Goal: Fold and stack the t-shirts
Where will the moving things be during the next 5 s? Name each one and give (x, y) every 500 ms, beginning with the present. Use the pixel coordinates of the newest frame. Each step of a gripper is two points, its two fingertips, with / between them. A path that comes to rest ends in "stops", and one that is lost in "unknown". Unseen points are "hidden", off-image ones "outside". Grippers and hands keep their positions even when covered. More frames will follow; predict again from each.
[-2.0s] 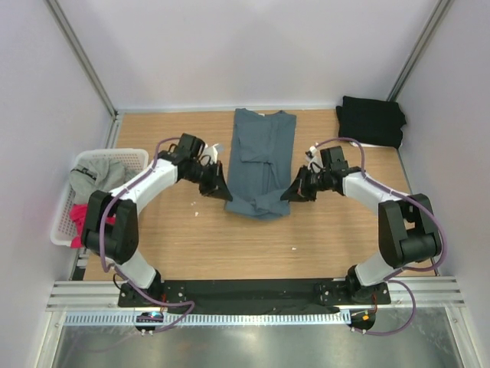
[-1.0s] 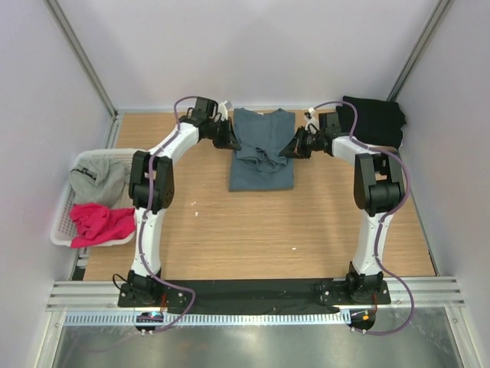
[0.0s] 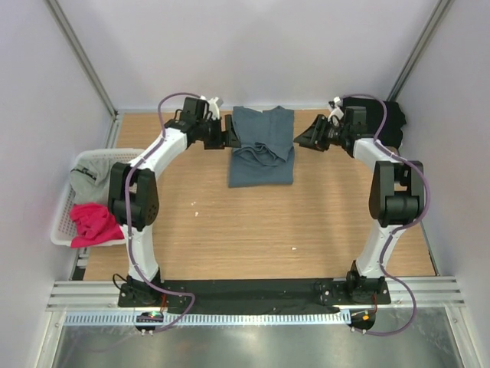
blue-grey t-shirt: (262, 147) (262, 147) (262, 147) (262, 147) (262, 147) (262, 147) (262, 147) (261, 154) (261, 160) (261, 158) (262, 152)
robot's left gripper: (225, 148)/(241, 146) (226, 178)/(239, 172) (227, 178)/(238, 170) (228, 178)/(239, 170) (228, 183)/(237, 175) (230, 184)/(236, 179) (233, 185)/(233, 185) (230, 181)/(230, 181) (228, 166)/(228, 166) (231, 159)/(231, 159) (233, 134)/(233, 134)
robot's right gripper: (294, 141)/(299, 145) (289, 172)/(294, 176) (288, 180)/(293, 183) (287, 181)/(291, 184) (287, 184)/(291, 188) (286, 182)/(290, 185) (287, 181)/(288, 182) (290, 181)/(290, 181) (294, 171)/(294, 171) (293, 167)/(293, 167) (284, 137)/(284, 137)

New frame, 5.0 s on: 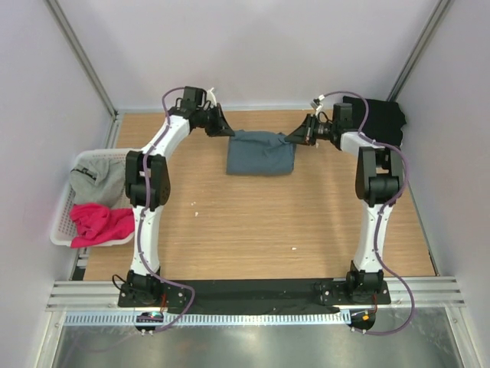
blue-grey t-shirt: (261, 153) (266, 143) (266, 146) (266, 146) (266, 147) (266, 156) (265, 167) (264, 174) stops
robot's left gripper: (234, 133)/(235, 133) (224, 120)/(237, 119) (227, 139)/(241, 135) (249, 144)/(256, 136) (253, 152)/(259, 142) (251, 165)/(256, 154) (249, 163)/(255, 154) (264, 174)/(271, 166) (269, 189)/(276, 181) (272, 190)/(279, 182) (273, 191)/(280, 183)
robot's right gripper: (286, 140)/(286, 140) (283, 116)/(284, 118) (291, 123)/(295, 125) (286, 136)/(289, 139) (286, 147)/(289, 151) (287, 164)/(290, 167) (284, 182)/(290, 184) (299, 176)/(308, 179) (297, 173)/(303, 177) (294, 172)/(299, 177) (278, 176)/(283, 179)

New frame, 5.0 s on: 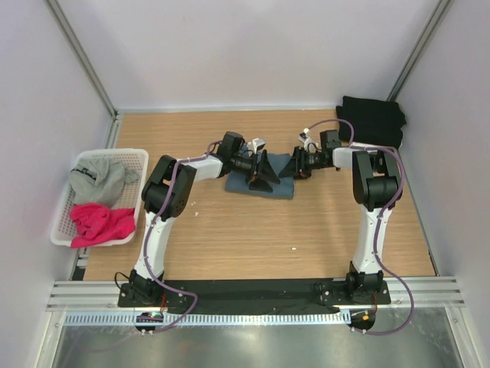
blue-grey t-shirt: (262, 174) (271, 172) (301, 144) (332, 120) (348, 112) (357, 111) (357, 113) (361, 113) (366, 113) stops
robot's left gripper: (273, 191)/(281, 183) (265, 170)/(276, 165) (214, 165)/(236, 170) (211, 173)/(233, 179) (211, 175)/(233, 181) (211, 175)/(233, 181) (211, 176)/(232, 183) (211, 176)/(232, 183) (211, 176)/(233, 182) (198, 148)/(223, 155) (179, 145)/(205, 145)
robot's right gripper: (279, 177)/(283, 179) (292, 173)/(294, 173) (317, 145)/(319, 144) (346, 117)/(348, 116) (362, 107)/(364, 107) (376, 106)/(378, 105) (382, 106)/(384, 105) (391, 103)/(393, 102) (387, 111)/(407, 104) (360, 89)/(389, 86) (291, 153)/(310, 154)

